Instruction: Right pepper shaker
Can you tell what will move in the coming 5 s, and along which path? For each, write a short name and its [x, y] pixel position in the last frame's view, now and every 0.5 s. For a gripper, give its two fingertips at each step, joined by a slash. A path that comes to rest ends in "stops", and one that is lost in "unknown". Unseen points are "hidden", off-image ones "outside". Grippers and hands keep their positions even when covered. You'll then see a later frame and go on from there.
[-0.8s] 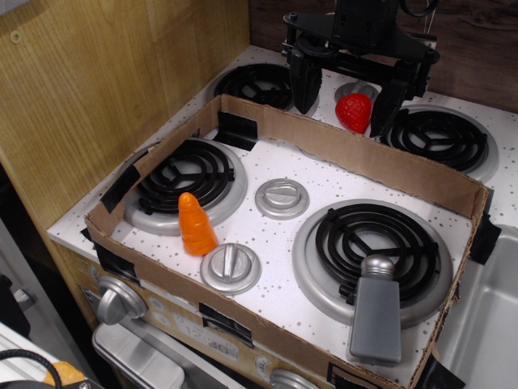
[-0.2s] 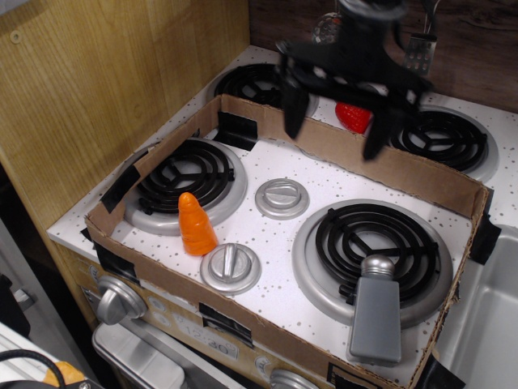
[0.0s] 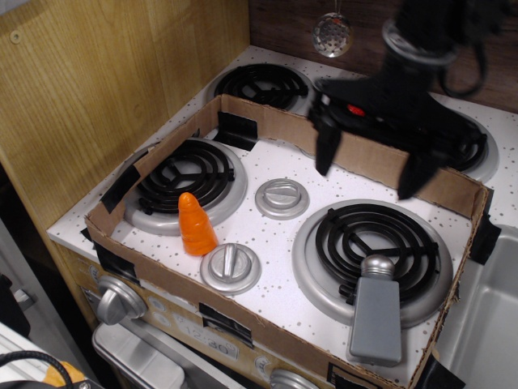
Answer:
gray pepper shaker with silver cap: [376, 312] [376, 312] [376, 312] [376, 312] [368, 293] [358, 270] [348, 246] [310, 188] [270, 138] [235, 114] [215, 128]
black robot gripper: [322, 175]/[403, 199] [334, 247]/[418, 265] [337, 271]/[419, 285] [334, 287]/[413, 297] [330, 273]/[401, 281] [327, 251]/[388, 257] [323, 229]/[375, 233] [288, 169]/[338, 176] [251, 120]/[296, 128] [216, 99]/[257, 108] [193, 116]/[235, 125]

